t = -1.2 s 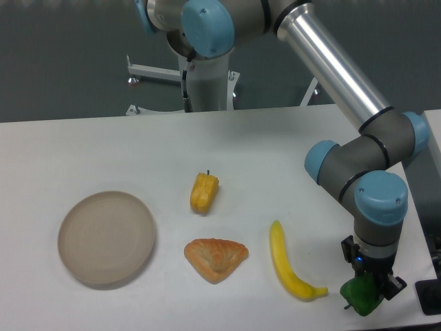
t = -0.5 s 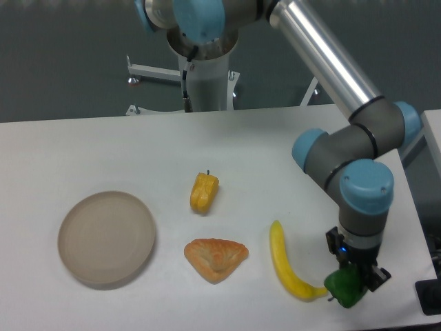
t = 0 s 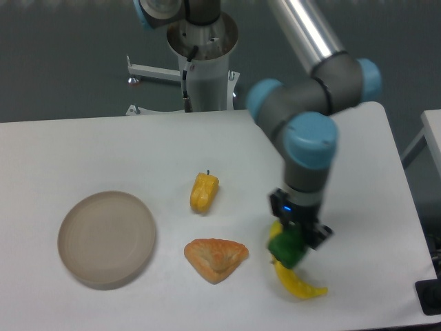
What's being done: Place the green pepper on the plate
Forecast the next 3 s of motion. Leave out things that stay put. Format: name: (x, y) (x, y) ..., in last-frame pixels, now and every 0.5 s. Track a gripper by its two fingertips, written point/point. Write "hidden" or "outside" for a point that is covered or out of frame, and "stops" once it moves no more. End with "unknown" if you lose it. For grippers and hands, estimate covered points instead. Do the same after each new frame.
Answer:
green pepper: (287, 248) (194, 230) (154, 231) (113, 231) (103, 232) (101, 232) (103, 228)
gripper: (302, 243)/(291, 234) (203, 222)/(191, 214) (137, 226)/(125, 221) (114, 224)/(102, 220) (114, 224)/(100, 218) (120, 225)/(89, 213) (147, 225)/(111, 211)

